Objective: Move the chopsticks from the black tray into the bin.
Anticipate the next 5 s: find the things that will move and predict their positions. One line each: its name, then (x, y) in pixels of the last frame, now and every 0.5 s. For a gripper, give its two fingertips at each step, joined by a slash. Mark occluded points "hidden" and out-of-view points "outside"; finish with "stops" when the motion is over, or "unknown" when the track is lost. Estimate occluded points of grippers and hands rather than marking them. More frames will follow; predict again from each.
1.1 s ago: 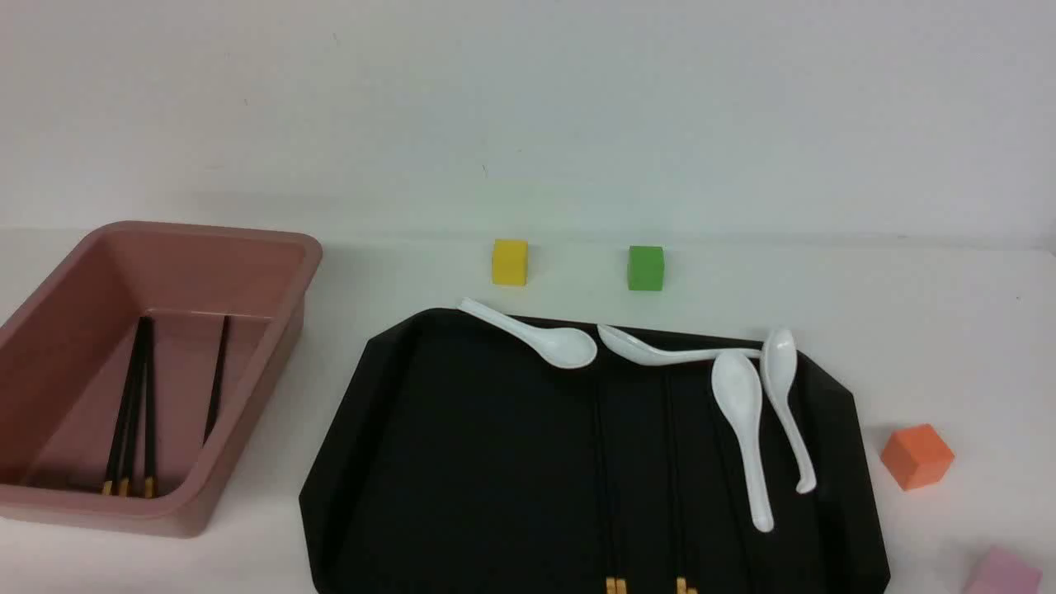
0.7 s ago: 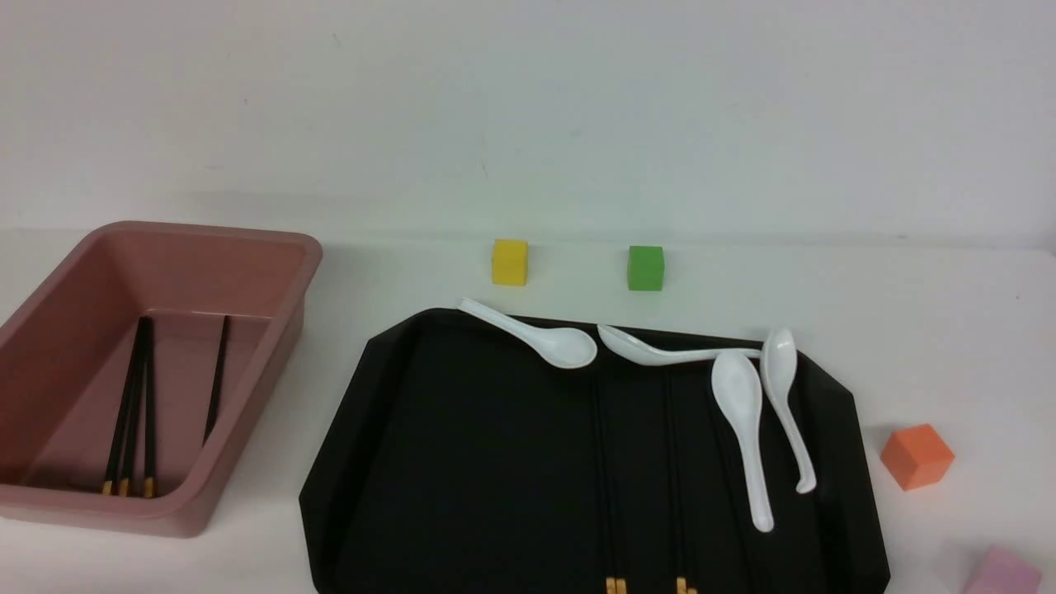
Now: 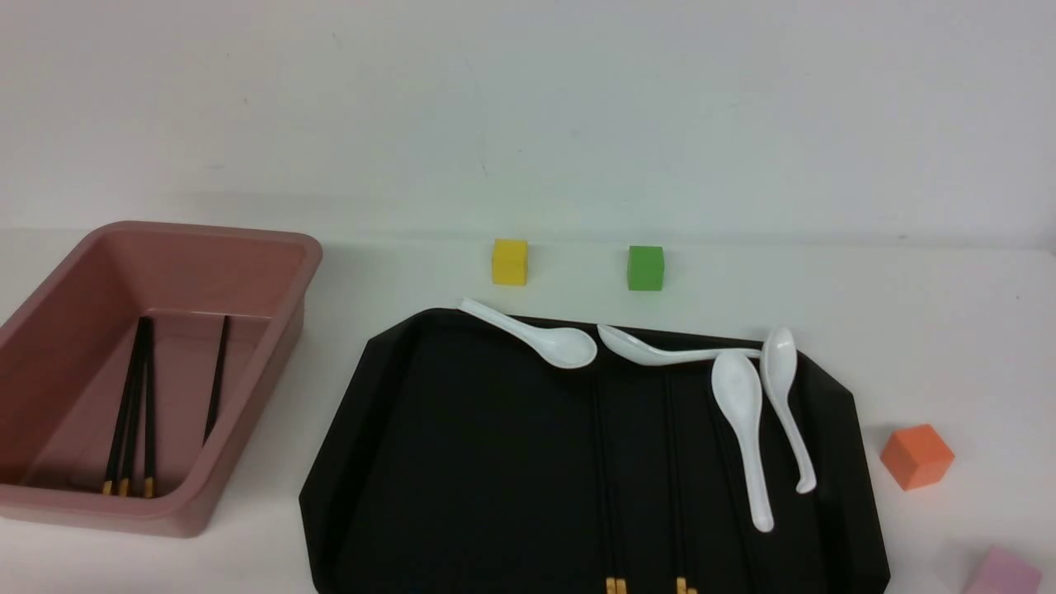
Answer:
black chopstick with gold band: (604, 483) (604, 483) (604, 483) (604, 483) (604, 483) (604, 483) (607, 485) (615, 488) (586, 424) (191, 194) (165, 308)
black chopstick with gold band: (614, 483) (614, 483) (614, 483) (614, 483) (614, 483) (614, 483) (616, 485) (623, 491) (594, 429) (199, 201) (179, 311)
robot's right gripper: outside outside outside outside outside (650, 532)/(659, 529) (588, 546)/(633, 534) (617, 551)/(633, 546) (603, 470)/(623, 466) (181, 240)/(202, 244) (108, 305)/(141, 307)

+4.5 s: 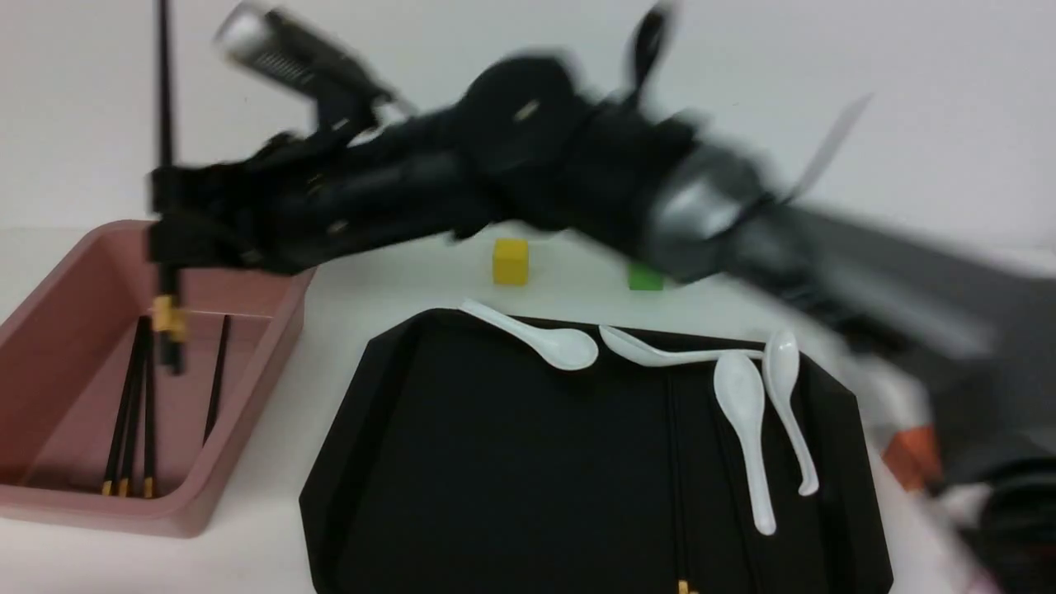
black chopstick with gold band: (163, 178) (165, 317) (166, 401) stops
black chopstick with gold band: (172, 185) (180, 320) (184, 401) stops
robot's right gripper: (159, 241)/(180, 245) (108, 310)/(144, 312) (121, 285)/(137, 283) outside outside outside outside outside outside outside outside

